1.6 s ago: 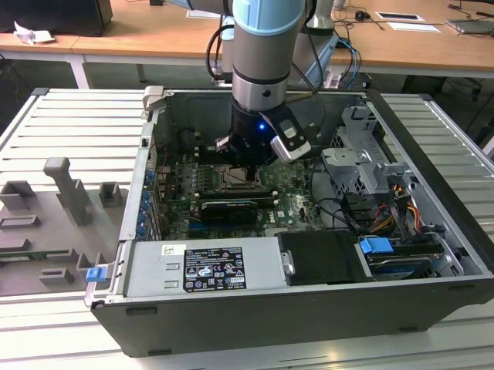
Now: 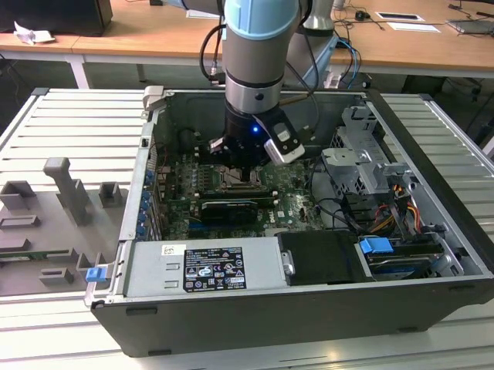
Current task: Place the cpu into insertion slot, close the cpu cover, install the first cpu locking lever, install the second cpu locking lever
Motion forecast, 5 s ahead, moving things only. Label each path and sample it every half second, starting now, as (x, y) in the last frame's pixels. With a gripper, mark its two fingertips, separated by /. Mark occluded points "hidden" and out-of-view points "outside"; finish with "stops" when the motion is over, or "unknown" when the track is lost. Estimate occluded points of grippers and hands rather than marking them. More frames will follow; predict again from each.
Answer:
metal cpu locking lever: (245, 183) (244, 183) (243, 183) (243, 183) (243, 183) (241, 184) (239, 185) (238, 186) (236, 188) stops
gripper: (244, 183)/(244, 183) (244, 185)/(244, 185) (243, 186)/(243, 186) (242, 186)/(242, 186) (242, 186)/(241, 186) (238, 186)/(238, 186) (231, 187)/(231, 187) (230, 191)/(230, 191) (226, 190)/(225, 191) (221, 191)/(221, 191) (221, 192)/(221, 193)

